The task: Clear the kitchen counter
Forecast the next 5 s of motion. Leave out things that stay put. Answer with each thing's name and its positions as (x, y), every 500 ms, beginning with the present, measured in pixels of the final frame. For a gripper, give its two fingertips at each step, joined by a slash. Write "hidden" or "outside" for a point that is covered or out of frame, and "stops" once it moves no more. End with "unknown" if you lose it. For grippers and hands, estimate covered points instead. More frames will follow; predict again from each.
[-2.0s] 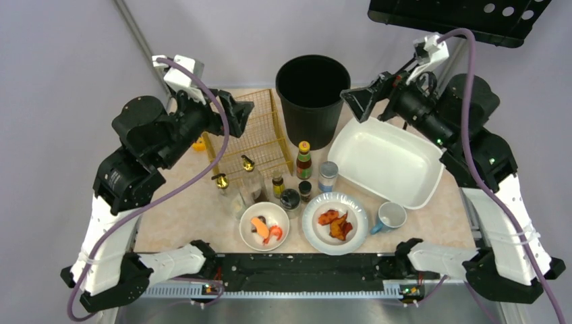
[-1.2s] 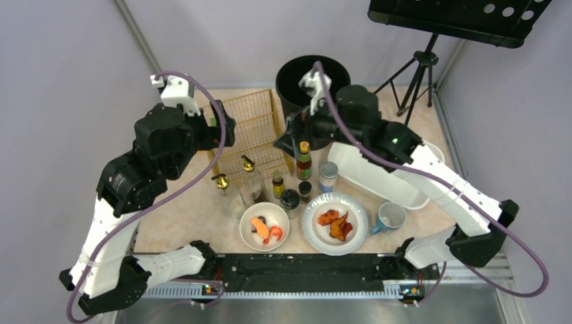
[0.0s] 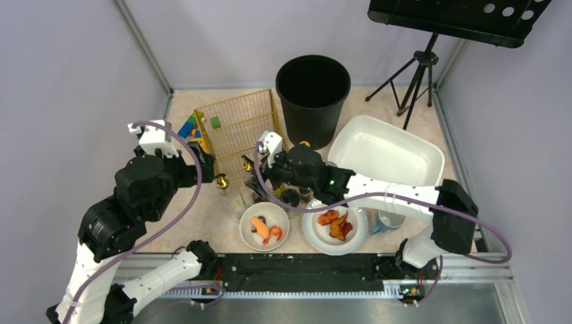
gold-spout glass bottle with brown liquid: (254, 182) (254, 182) (254, 182) (254, 181) (252, 174) (249, 137) (254, 99) (262, 83) (257, 81) (253, 81) (253, 93)
robot's left gripper: (181, 157)/(213, 155) (181, 159)/(214, 157) (184, 160)/(216, 159) (183, 162)/(216, 160) (183, 162)/(215, 161) (183, 162)/(216, 161) (186, 162)/(218, 161) (188, 163)/(219, 164) (191, 164)/(222, 166) stops
robot's right gripper: (245, 183)/(260, 161) (242, 177)/(253, 162) (241, 172)/(249, 162) (240, 170)/(246, 164) (240, 165)/(245, 158) (230, 115)/(238, 107) (240, 85)/(248, 78) (246, 62)/(253, 56) (236, 62)/(243, 56) (242, 59)/(248, 53) (244, 84)/(249, 79)

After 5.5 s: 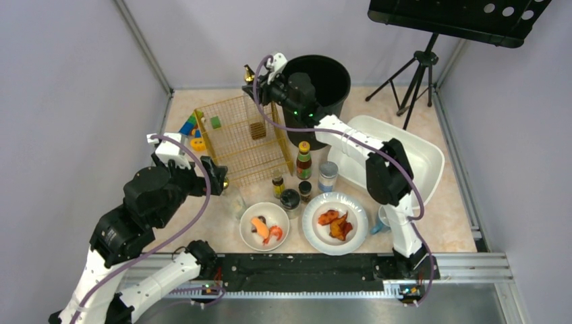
robot's left gripper: (195, 163)/(226, 167) (196, 164)/(226, 167) (196, 164)/(227, 167) (196, 164)/(227, 167) (197, 164)/(228, 168) (198, 163)/(228, 167) (198, 163)/(228, 167) (199, 164)/(230, 168) (192, 162)/(222, 164) (184, 167)/(213, 167) (185, 169)/(215, 169)
robot's right gripper: (243, 87)/(249, 82) (243, 92)/(248, 87) (243, 92)/(248, 87) (244, 98)/(248, 93) (244, 98)/(249, 93) (240, 99)/(251, 89) (235, 95)/(251, 80) (244, 95)/(262, 76) (254, 177)/(261, 152) (235, 203)/(239, 181) (222, 202)/(227, 181)

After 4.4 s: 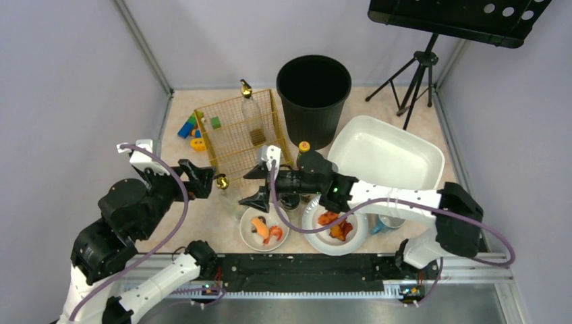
empty gold-spout glass bottle: (231, 197) (231, 197) (231, 197) (231, 197) (231, 197) (231, 197) (231, 197) (231, 202) (233, 175) (220, 133) (216, 114)
robot's left gripper: (185, 167)/(214, 166) (186, 169)/(215, 169) (185, 169)/(215, 169) (183, 171)/(213, 171) (179, 173)/(209, 173) (179, 173)/(209, 173) (178, 173)/(208, 173) (173, 173)/(203, 173) (169, 172)/(199, 171) (171, 173)/(202, 172) (177, 175)/(206, 176)
robot's right gripper: (239, 201)/(243, 178) (224, 203)/(228, 183) (215, 192)/(223, 173) (206, 194)/(221, 179) (211, 184)/(227, 174) (214, 185)/(230, 176) (219, 182)/(226, 178) (215, 188)/(221, 182) (221, 159)/(227, 152) (215, 108)/(220, 100) (206, 101)/(209, 92)

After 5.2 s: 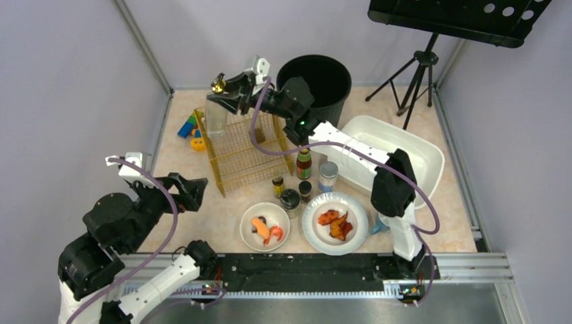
empty gold-spout glass bottle: (216, 109) (212, 96) (219, 98) (220, 105) (222, 113) (225, 119) stops
robot's left gripper: (176, 177)/(206, 178) (177, 178)/(207, 179) (176, 178)/(206, 179) (177, 178)/(207, 179) (179, 179)/(209, 180) (178, 178)/(208, 180) (178, 179)/(209, 181) (177, 179)/(207, 181) (177, 179)/(207, 181) (180, 177)/(210, 179) (207, 175)/(235, 179)
robot's right gripper: (208, 95)/(210, 87) (203, 81)/(205, 72) (208, 84)/(210, 76) (207, 90)/(209, 82) (209, 96)/(211, 89) (213, 105)/(216, 99) (213, 107)/(217, 102) (204, 112)/(217, 97) (209, 116)/(226, 99) (227, 146)/(245, 123) (264, 154)/(284, 134)

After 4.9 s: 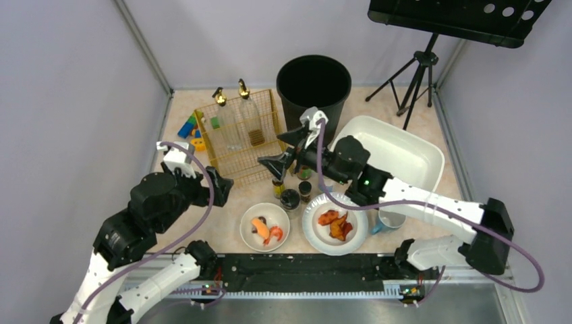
red sauce bottle with yellow cap: (304, 161) (304, 161) (304, 161) (304, 161) (306, 160) (295, 142) (267, 129) (240, 128) (223, 134) (219, 143) (220, 146)
robot's left gripper: (203, 175)/(232, 180) (223, 167)/(251, 172) (226, 169)/(253, 174) (226, 170)/(253, 176) (223, 171)/(250, 177) (208, 168)/(236, 172) (191, 169)/(221, 171) (188, 172)/(218, 174) stops
robot's right gripper: (259, 157)/(277, 136) (286, 148)/(314, 139) (297, 150)/(321, 144) (299, 148)/(307, 146) (300, 149)/(308, 146) (288, 128)/(297, 124) (254, 106)/(263, 102) (230, 108)/(238, 103) (211, 115)/(219, 110) (208, 128)/(214, 123) (212, 139)/(218, 133)

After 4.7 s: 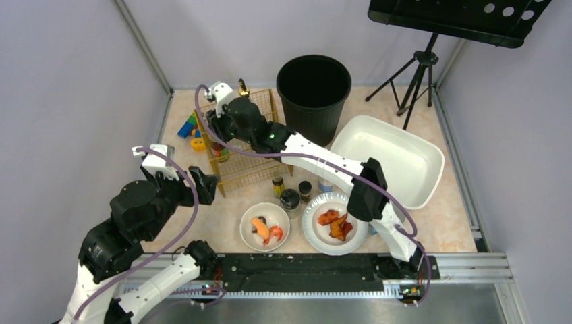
blue-label shaker with silver lid: (328, 176) (328, 176) (328, 176) (328, 176) (328, 176) (328, 176) (327, 177) (325, 177) (319, 162) (293, 137) (260, 127)
robot's left gripper: (187, 172)/(217, 175) (187, 172)/(218, 175) (187, 173)/(218, 175) (187, 174)/(217, 177) (188, 174)/(218, 176) (196, 174)/(226, 178) stops
robot's right gripper: (207, 129)/(214, 123) (211, 139)/(218, 133) (204, 139)/(217, 128) (217, 142)/(235, 126) (279, 144)/(304, 132) (319, 159)/(346, 153) (316, 173)/(341, 167) (319, 173)/(335, 169) (318, 169)/(334, 165) (293, 121)/(310, 117) (254, 115)/(270, 109)

